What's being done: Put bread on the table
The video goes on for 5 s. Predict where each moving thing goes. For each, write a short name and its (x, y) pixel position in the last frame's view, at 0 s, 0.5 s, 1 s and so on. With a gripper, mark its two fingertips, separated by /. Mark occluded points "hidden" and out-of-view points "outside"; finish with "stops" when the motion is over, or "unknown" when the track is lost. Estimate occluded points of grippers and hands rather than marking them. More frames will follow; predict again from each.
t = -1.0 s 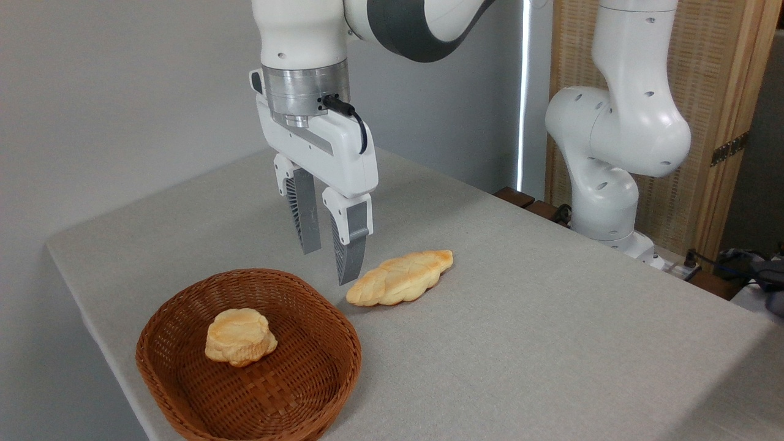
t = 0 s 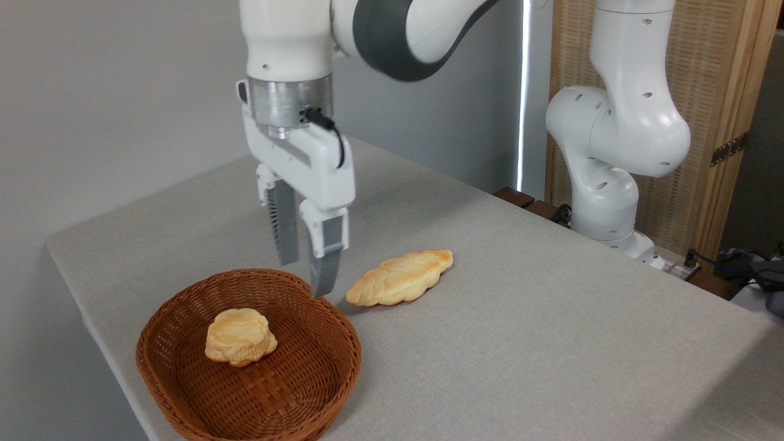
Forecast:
round bread roll: (240, 337) (240, 337) (240, 339) (239, 341) (233, 340) (230, 338) (228, 337) (249, 300) (283, 253) (302, 261) (321, 269)
robot gripper: (289, 262)/(321, 295) (246, 290)/(268, 326) (231, 307)/(246, 343) (229, 320)/(242, 356) (233, 331)/(245, 367) (234, 334)/(243, 364) (233, 334)/(239, 359) (253, 298)/(262, 319) (284, 250)/(300, 270) (307, 258)/(323, 277) (330, 266)/(346, 284)

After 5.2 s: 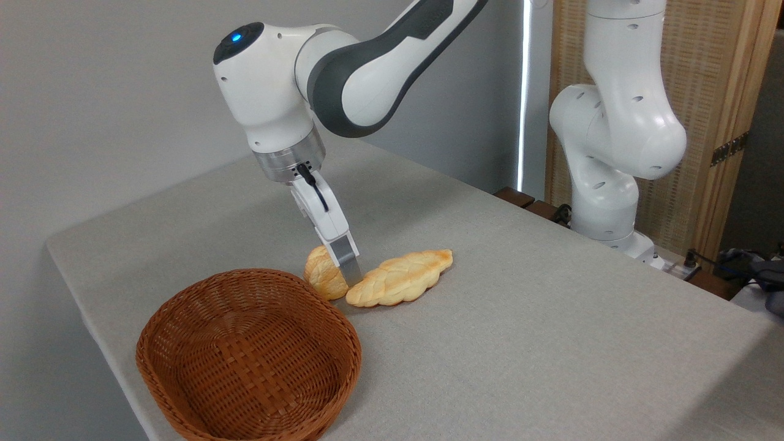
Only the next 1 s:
round bread roll: (328, 272) (325, 263) (322, 255)
robot gripper: (339, 269)/(355, 287) (317, 248)/(338, 272) (295, 227)/(321, 257)

